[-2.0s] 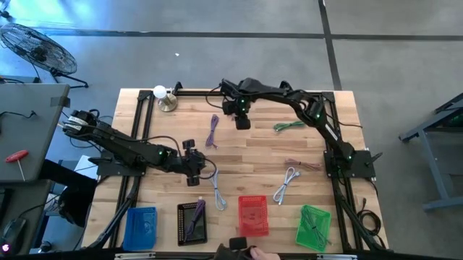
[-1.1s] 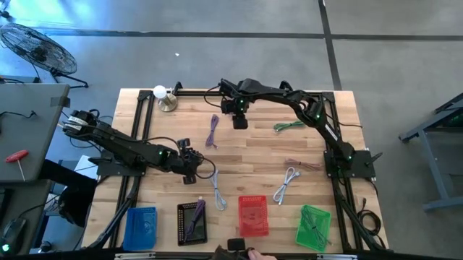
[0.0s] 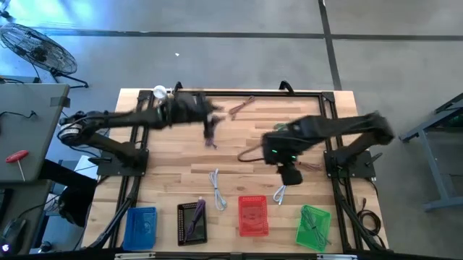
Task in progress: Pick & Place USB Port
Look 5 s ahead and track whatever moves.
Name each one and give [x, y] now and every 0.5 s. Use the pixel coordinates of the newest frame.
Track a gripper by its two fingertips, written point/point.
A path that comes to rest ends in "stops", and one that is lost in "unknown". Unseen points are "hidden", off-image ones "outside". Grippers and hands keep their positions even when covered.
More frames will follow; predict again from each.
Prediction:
pink coiled USB cable: [241, 108] [241, 108] [241, 108] [241, 108] [241, 108] [241, 109] [243, 113] [247, 132] [268, 170] [276, 183] [280, 188]
robot's left gripper: [225, 107]/[227, 115] [240, 82]/[243, 87] [239, 96]/[243, 100] [238, 103]/[242, 107] [235, 108]/[239, 113] [234, 112]/[234, 113] [236, 113]/[237, 113] [236, 127]/[236, 127] [250, 167]/[250, 167] [265, 172]/[265, 172] [268, 177]/[268, 177]
robot's right gripper: [278, 172]/[276, 163] [289, 168]/[288, 160] [290, 176]/[288, 169] [290, 177]/[287, 169] [290, 177]/[287, 169] [290, 178]/[288, 170] [291, 182]/[287, 174] [288, 178]/[285, 170] [282, 174]/[280, 166] [285, 186]/[280, 178] [280, 186]/[278, 182]

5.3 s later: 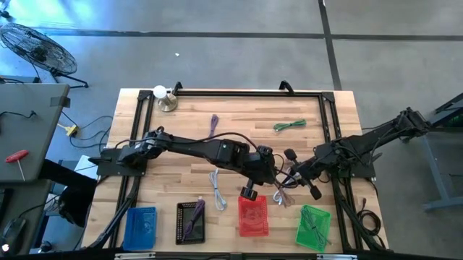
pink coiled USB cable: [282, 192] [282, 194] [281, 195] [281, 197] [273, 199] [267, 198] [271, 191] [277, 188] [282, 190] [273, 202] [271, 213]
robot's left gripper: [271, 178]/[271, 178] [273, 180]/[273, 180] [278, 185]/[278, 185] [278, 185]/[278, 185] [277, 186]/[277, 186] [278, 185]/[278, 185] [279, 185]/[279, 185] [279, 175]/[279, 175] [279, 159]/[278, 161] [254, 145]/[254, 146] [237, 162]/[237, 163]
robot's right gripper: [280, 187]/[280, 185] [283, 192]/[279, 186] [280, 192]/[277, 186] [281, 192]/[278, 185] [273, 199]/[271, 193] [270, 196]/[269, 190] [269, 187]/[268, 185] [271, 181]/[271, 181] [275, 184]/[275, 184] [277, 203]/[277, 202] [274, 209]/[274, 209]

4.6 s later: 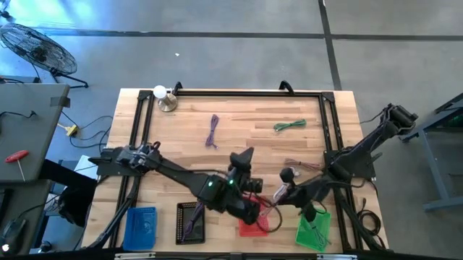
pink coiled USB cable: [272, 204] [271, 214] [262, 218] [254, 219] stops
robot's left gripper: [252, 147]/[252, 149] [235, 164]/[235, 165] [227, 173]/[227, 176] [226, 174]/[227, 176] [226, 176]/[226, 179] [226, 176]/[226, 179] [225, 178]/[225, 181] [225, 162]/[225, 165] [219, 119]/[220, 121] [222, 114]/[223, 116] [235, 131]/[235, 133]
robot's right gripper: [277, 203]/[277, 203] [274, 211]/[273, 211] [265, 217]/[265, 217] [263, 221]/[263, 220] [261, 220]/[255, 216] [262, 220]/[254, 215] [255, 216]/[248, 210] [270, 168]/[267, 161] [285, 117]/[288, 108] [286, 114]/[286, 106] [286, 124]/[287, 117]

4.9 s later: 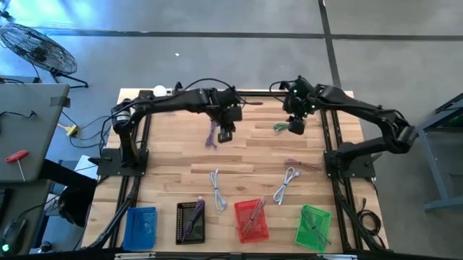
green coiled USB cable: [289, 126] [289, 126] [289, 126] [289, 125] [290, 126] [291, 127] [297, 135] [291, 169] [298, 185] [305, 201] [309, 214]
robot's left gripper: [235, 128]/[235, 130] [239, 137]/[239, 138] [241, 145]/[241, 147] [244, 163]/[243, 164] [248, 163]/[248, 165] [244, 164]/[243, 166] [241, 167]/[240, 169] [237, 190]/[236, 193] [227, 210]/[225, 212] [222, 219]/[220, 221] [222, 219]/[221, 221]
robot's right gripper: [286, 121]/[287, 114] [285, 129]/[286, 123] [285, 132]/[285, 126] [284, 131]/[284, 125] [282, 126]/[282, 124] [280, 123]/[280, 123] [288, 130]/[288, 130] [287, 164]/[287, 164] [285, 197]/[285, 197] [296, 201]/[296, 201] [310, 212]/[310, 212]

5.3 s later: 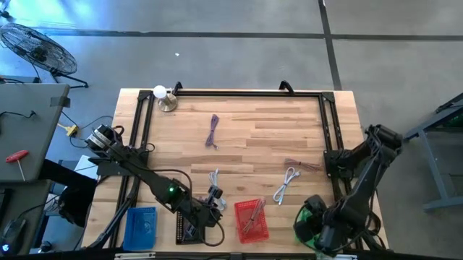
green coiled USB cable: [310, 220] [311, 223] [311, 226] [312, 227] stops
robot's left gripper: [223, 217]/[222, 219] [222, 218]/[221, 220] [222, 218]/[221, 220] [222, 218]/[221, 220] [223, 218]/[221, 220] [223, 217]/[222, 219] [227, 205]/[226, 208] [228, 198]/[227, 200] [229, 192]/[228, 194] stops
robot's right gripper: [309, 224]/[309, 224] [310, 220]/[310, 220] [310, 218]/[310, 218] [306, 221]/[307, 221] [307, 228]/[313, 225] [298, 219]/[303, 216] [282, 181]/[285, 174] [292, 177]/[291, 170] [287, 173]/[283, 167] [285, 183]/[281, 179] [290, 179]/[285, 177]

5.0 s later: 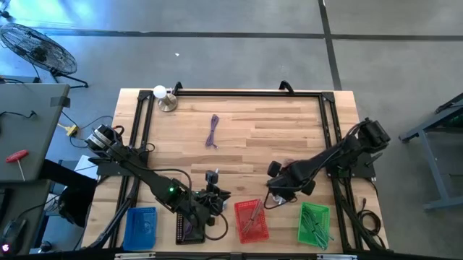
light blue coiled USB cable: [286, 186] [285, 186] [285, 186] [281, 181] [275, 183] [274, 185] [276, 188] [279, 191] [279, 192] stops
robot's left gripper: [231, 193]/[231, 196] [231, 194]/[231, 196] [231, 194]/[231, 197] [236, 193]/[236, 195] [245, 167]/[246, 170] [252, 168]/[252, 170] [252, 163]/[252, 166] [256, 171]/[256, 174] [262, 174]/[261, 176] [264, 170]/[262, 179] [270, 184]/[267, 194]
robot's right gripper: [290, 179]/[285, 177] [288, 184]/[283, 182] [286, 182]/[286, 181] [290, 169]/[290, 169] [274, 182]/[273, 182] [274, 182]/[274, 182] [275, 182]/[275, 182] [278, 188]/[278, 188] [279, 188]/[279, 188] [277, 189]/[277, 189] [272, 187]/[272, 187]

